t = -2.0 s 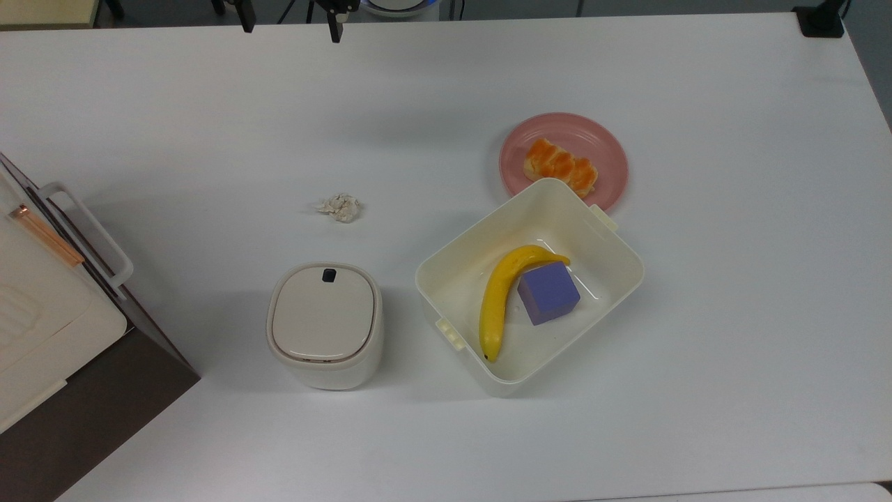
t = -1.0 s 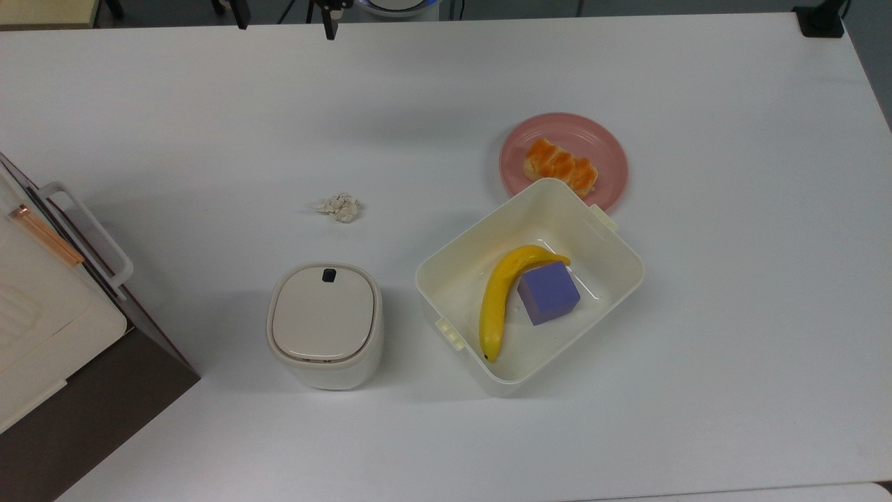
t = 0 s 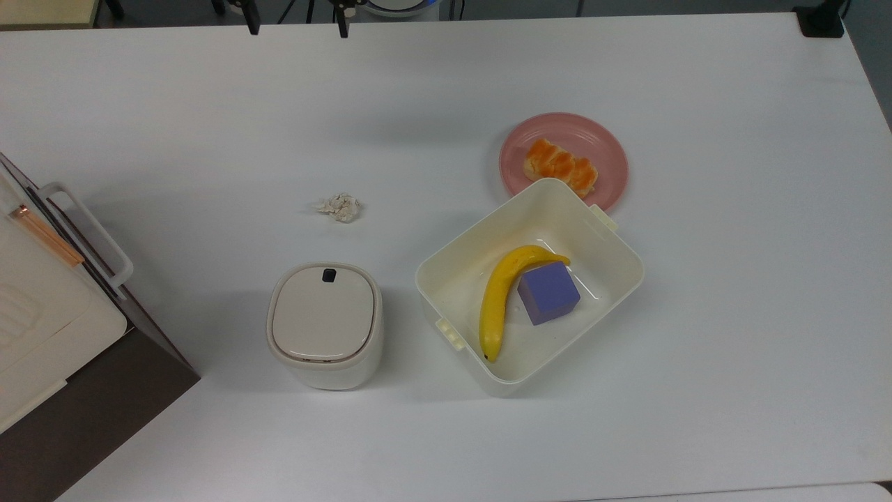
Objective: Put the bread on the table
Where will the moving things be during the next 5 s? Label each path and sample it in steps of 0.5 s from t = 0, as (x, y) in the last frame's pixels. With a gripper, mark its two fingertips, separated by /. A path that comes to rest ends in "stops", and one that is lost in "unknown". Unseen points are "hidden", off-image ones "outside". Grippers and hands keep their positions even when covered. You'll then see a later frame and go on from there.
golden bread roll: (560, 167) (560, 167) (560, 167) (560, 167) (560, 167) (560, 167) (560, 167) (560, 168) (560, 174) (549, 171) (515, 127)
gripper: (260, 29)/(340, 33) (284, 39)/(363, 38) (288, 45)/(366, 42) (359, 70)/(417, 52) (449, 83)/(492, 56) (504, 142)/(544, 129) (524, 139)/(563, 127) (528, 163)/(566, 153) (534, 174)/(566, 167) (537, 179)/(543, 178) (504, 125)/(508, 122)

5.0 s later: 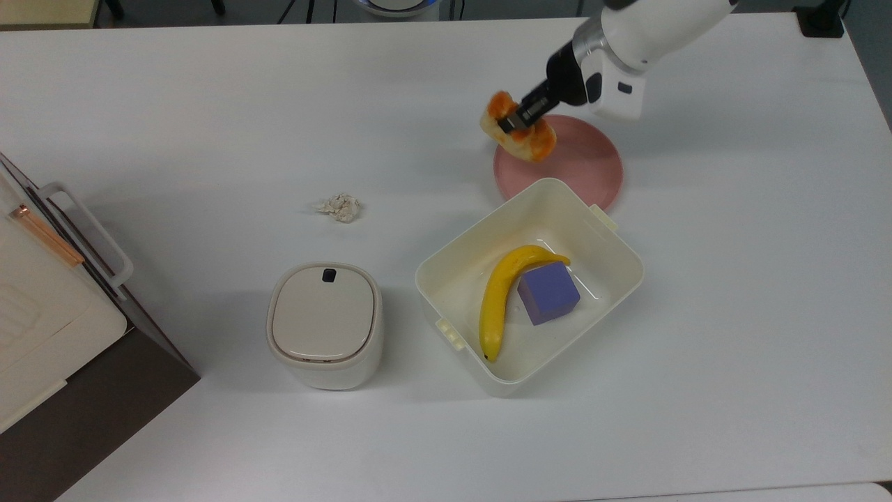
golden bread roll: (519, 127) (428, 129) (367, 139) (378, 147) (394, 146) stops
gripper: (506, 128)/(509, 124) (429, 123)/(433, 120) (344, 137)/(349, 134) (364, 144)/(368, 141) (386, 143)/(394, 137) (363, 145)/(405, 121) (335, 108)/(387, 82) (283, 85)/(356, 74) (237, 69)/(316, 67) (200, 30)/(279, 34) (237, 42)/(319, 46)

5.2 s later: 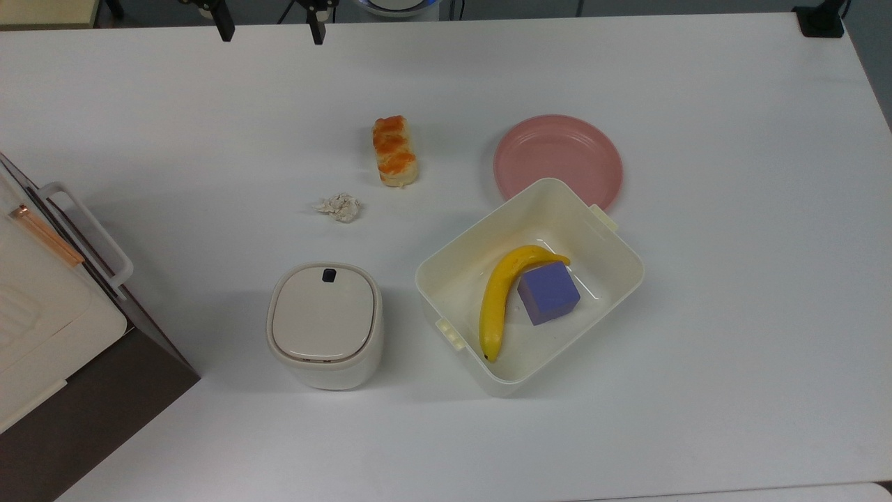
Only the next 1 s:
gripper: (233, 35)/(315, 39) (245, 44)/(324, 49) (253, 49)/(330, 54)

